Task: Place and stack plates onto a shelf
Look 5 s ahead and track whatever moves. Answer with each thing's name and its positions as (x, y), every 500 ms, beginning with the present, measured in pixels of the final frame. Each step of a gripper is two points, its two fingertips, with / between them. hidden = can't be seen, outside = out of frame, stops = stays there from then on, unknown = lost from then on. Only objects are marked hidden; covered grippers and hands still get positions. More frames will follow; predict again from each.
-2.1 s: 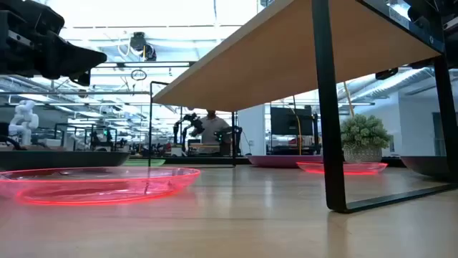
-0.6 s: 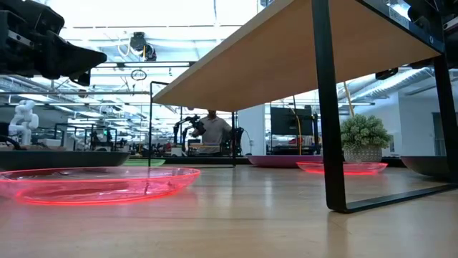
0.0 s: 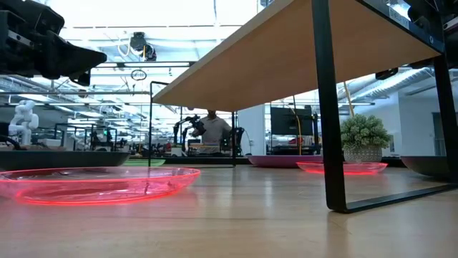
robot's left gripper: (104, 59)/(104, 59) (104, 59)/(104, 59) (104, 58)/(104, 58) (104, 58)/(104, 58) (104, 58)/(104, 58) (104, 58)/(104, 58) (104, 58)/(104, 58) (104, 58)/(104, 58) (104, 57)/(104, 57) (106, 53)/(106, 52) (105, 17)/(105, 17)
robot's right gripper: (368, 48)/(368, 48) (368, 45)/(368, 45) (368, 56)/(368, 56) (368, 44)/(368, 44) (353, 21)/(353, 21) outside outside outside outside outside outside

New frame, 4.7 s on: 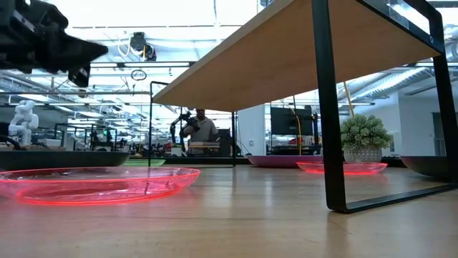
robot's left gripper: (106, 47)/(106, 47) (110, 2)/(110, 2) outside outside outside outside outside outside outside outside outside
robot's right gripper: outside outside (328, 15)/(328, 15) (329, 45)/(329, 45) (327, 57)/(327, 57) (345, 77)/(345, 77) (372, 115)/(371, 116) (406, 127)/(401, 131) (416, 130)/(406, 136) (415, 136)/(408, 141) (428, 144)/(416, 149)

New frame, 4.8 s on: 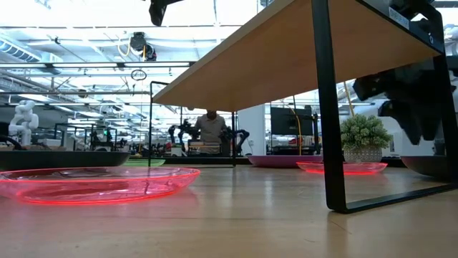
dark gray plate: (445, 167) (445, 167) (445, 167) (445, 167) (445, 167) (445, 167) (444, 167) (437, 167) (436, 167) (422, 168) (405, 159)
wooden shelf with black metal legs: (302, 80) (302, 80) (302, 80) (302, 80) (302, 80) (302, 80) (302, 80) (302, 80) (302, 80) (291, 78) (275, 75)
robot's left gripper: outside outside outside outside outside (202, 1)/(202, 1) outside stops
robot's right gripper: (429, 144)/(418, 149) (437, 159)/(427, 162) (444, 171)/(443, 171) (437, 165)/(437, 165) (432, 159)/(432, 159) (428, 151)/(421, 153) (420, 151)/(412, 155) (401, 163)/(397, 164) (400, 163)/(395, 165) (412, 175)/(410, 175) (418, 164)/(418, 165)

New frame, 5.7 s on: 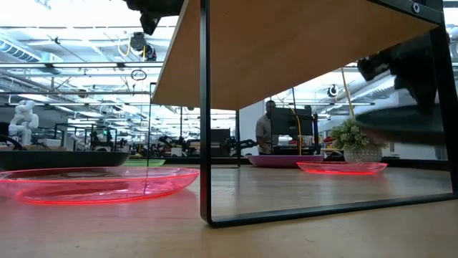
dark gray plate: (418, 125) (409, 106) (401, 87) (392, 69) (369, 56) hidden hidden hidden hidden hidden (247, 6)
wooden shelf with black metal legs: (275, 75) (275, 75) (275, 75) (275, 75) (277, 75) (289, 77) (295, 79) stops
robot's left gripper: (194, 11)/(194, 11) (180, 31)/(180, 31) (150, 40)/(150, 40) (134, 23)/(134, 23) (152, 43)/(152, 43) (192, 49)/(192, 49) (184, 13)/(184, 12) outside outside outside outside
robot's right gripper: (433, 116)/(433, 116) (420, 78)/(420, 78) (410, 69)/(410, 69) (402, 70)/(402, 70) (378, 61)/(378, 61) (359, 45)/(359, 45) (356, 40)/(356, 40) (331, 31)/(331, 31) (314, 36)/(314, 36) (302, 41)/(302, 41) (277, 39)/(277, 39)

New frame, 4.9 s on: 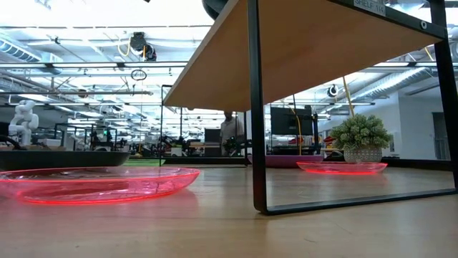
dark gray plate: (248, 6) (247, 8) (246, 10) (245, 12) (245, 17) (244, 22) (245, 28) (239, 26) (233, 21) (226, 12) (224, 8)
robot's left gripper: outside outside (207, 5)/(211, 1) (208, 5)/(209, 5) (206, 13)/(207, 12) (203, 20)/(204, 20) (205, 33)/(206, 32) (191, 46)/(191, 45) (195, 40)/(195, 40) (197, 35)/(197, 34) (201, 35)/(202, 34)
robot's right gripper: (278, 40)/(278, 40) (273, 39)/(273, 39) (274, 39)/(274, 39) (271, 35)/(274, 38) (268, 25)/(277, 41) (274, 36)/(287, 53) (265, 11)/(272, 34) (279, 19)/(287, 42) (290, 31)/(300, 53) (311, 39)/(322, 60) (327, 51)/(340, 72)

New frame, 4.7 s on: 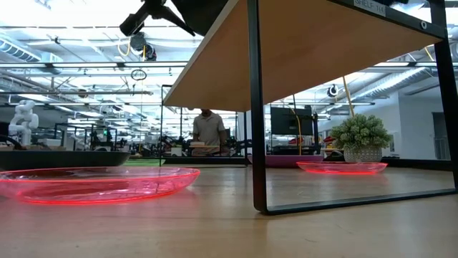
dark gray plate: (223, 9) (225, 8) (226, 7) (232, 11) (234, 12) (235, 13) (245, 19) (244, 23) stops
robot's left gripper: (197, 34)/(198, 33) (208, 31)/(209, 30) (212, 39)/(213, 38) (226, 44)/(227, 43) (221, 52)/(224, 49) (219, 53)/(223, 49) (216, 54)/(227, 43) (206, 55)/(218, 43) (190, 32)/(200, 19) (160, 14)/outside (109, 50)/(117, 38)
robot's right gripper: (318, 46)/(330, 67) (331, 49)/(344, 71) (334, 53)/(347, 75) (334, 52)/(347, 74) (336, 52)/(348, 74) (337, 50)/(349, 72) (337, 51)/(348, 73) (342, 52)/(355, 74) (348, 50)/(366, 70) (343, 44)/(363, 64) (329, 50)/(350, 69)

